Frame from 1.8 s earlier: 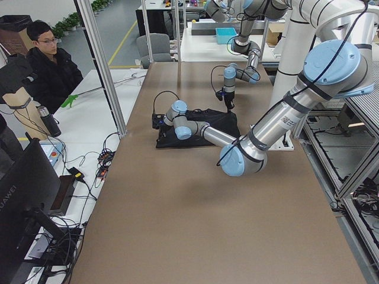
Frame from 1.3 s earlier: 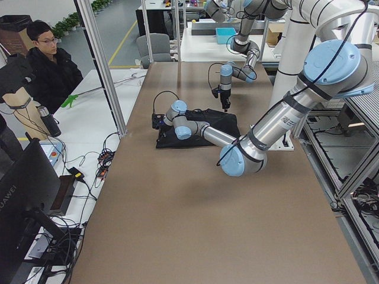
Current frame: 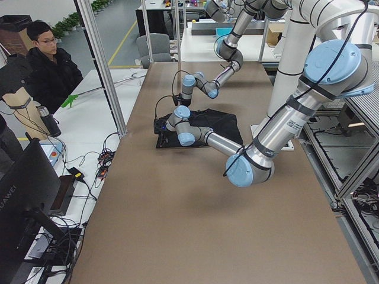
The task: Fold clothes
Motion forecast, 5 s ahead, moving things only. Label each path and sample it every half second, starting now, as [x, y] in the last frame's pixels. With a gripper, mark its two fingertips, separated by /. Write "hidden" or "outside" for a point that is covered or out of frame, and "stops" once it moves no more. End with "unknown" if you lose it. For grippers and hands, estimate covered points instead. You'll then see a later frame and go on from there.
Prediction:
left gripper: [161, 146]/[161, 143] [161, 146]/[161, 143] [161, 146]/[161, 143] [161, 146]/[161, 143] [161, 146]/[161, 143] [161, 146]/[161, 143] [161, 146]/[161, 143] [161, 146]/[161, 143] [171, 148]/[170, 146] [182, 151]/[180, 149] [194, 154]/[190, 152]
right gripper: [181, 113]/[184, 113] [195, 114]/[198, 114] [210, 115]/[212, 115] [224, 115]/[226, 116] [226, 116]/[228, 116] [227, 116]/[229, 116] [228, 116]/[230, 117] [229, 116]/[230, 117] [231, 115]/[233, 116] [234, 113]/[235, 114] [236, 112]/[238, 112]

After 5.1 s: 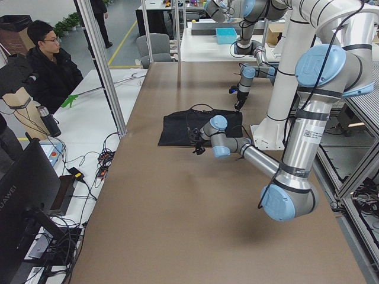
black shirt: [203, 128] [203, 128] [203, 128] [203, 128] [203, 128] [203, 128] [203, 128] [203, 128] [204, 126] [199, 127] [191, 128]
left gripper: [197, 155]/[192, 153] [220, 156]/[215, 153] [241, 156]/[236, 154] [246, 153]/[242, 151] [251, 151]/[247, 149] [250, 149]/[247, 147] [248, 147]/[245, 145] [246, 142]/[245, 140] [246, 134]/[245, 132] [228, 128]/[227, 126] [203, 126]/[202, 124]
right gripper: [237, 111]/[239, 112] [237, 111]/[239, 112] [237, 111]/[239, 112] [237, 111]/[239, 112] [237, 111]/[239, 112] [237, 111]/[239, 112] [237, 111]/[239, 112] [237, 109]/[239, 110] [236, 105]/[238, 106] [222, 103]/[224, 103] [202, 101]/[204, 102]

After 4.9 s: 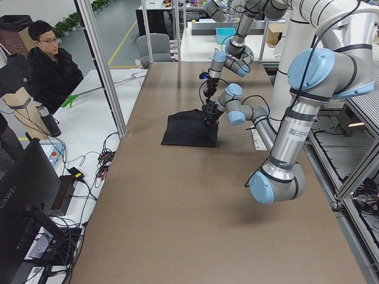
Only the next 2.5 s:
left gripper: [207, 124]/[206, 122] [188, 131]/[187, 130] [170, 138]/[167, 137] [151, 150]/[148, 149] [131, 191]/[128, 188] [115, 222]/[113, 219]
right gripper: [206, 101]/[208, 102] [190, 102]/[192, 103] [174, 103]/[176, 103] [161, 101]/[163, 102] [165, 83]/[167, 83] [168, 70]/[171, 69]

